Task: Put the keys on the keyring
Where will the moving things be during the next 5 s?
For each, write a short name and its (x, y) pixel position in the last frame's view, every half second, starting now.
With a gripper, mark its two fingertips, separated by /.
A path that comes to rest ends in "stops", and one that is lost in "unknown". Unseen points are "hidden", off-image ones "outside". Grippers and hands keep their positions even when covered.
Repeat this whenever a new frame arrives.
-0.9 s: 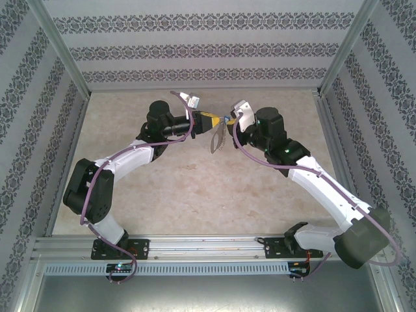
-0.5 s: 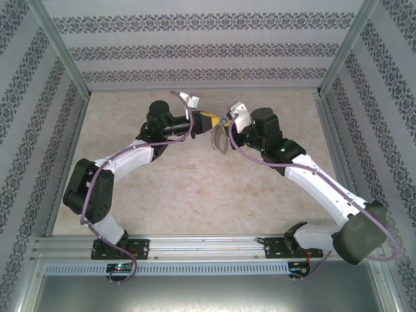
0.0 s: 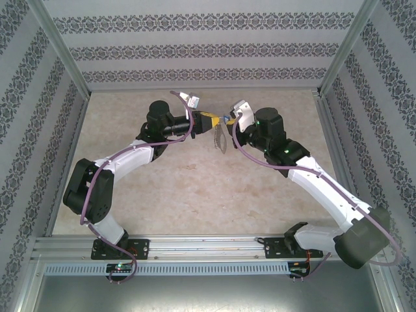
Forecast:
grey metal keyring holder: (220, 138) (222, 139) (226, 138) (209, 126) (203, 142) (201, 153) (204, 158) stops
key with blue tag: (226, 119) (229, 119) (232, 119) (214, 111) (214, 142) (215, 166) (216, 179) stops
robot's left gripper: (218, 119)/(218, 119) (217, 116)/(219, 120) (203, 110)/(210, 115) (187, 106)/(200, 111) (185, 107)/(199, 111) (185, 108)/(199, 112) (187, 110)/(200, 114) (186, 112)/(199, 116) (140, 120)/(164, 122) (122, 145)/(146, 145) (123, 150)/(146, 151)
robot's right gripper: (228, 123)/(229, 123) (231, 122)/(231, 122) (233, 124)/(234, 124) (216, 115)/(216, 115) (213, 142)/(213, 142) (216, 167)/(217, 167) (217, 181)/(223, 178) (223, 168)/(241, 164) (255, 132)/(278, 134) (273, 137)/(297, 140) (273, 145)/(296, 147)

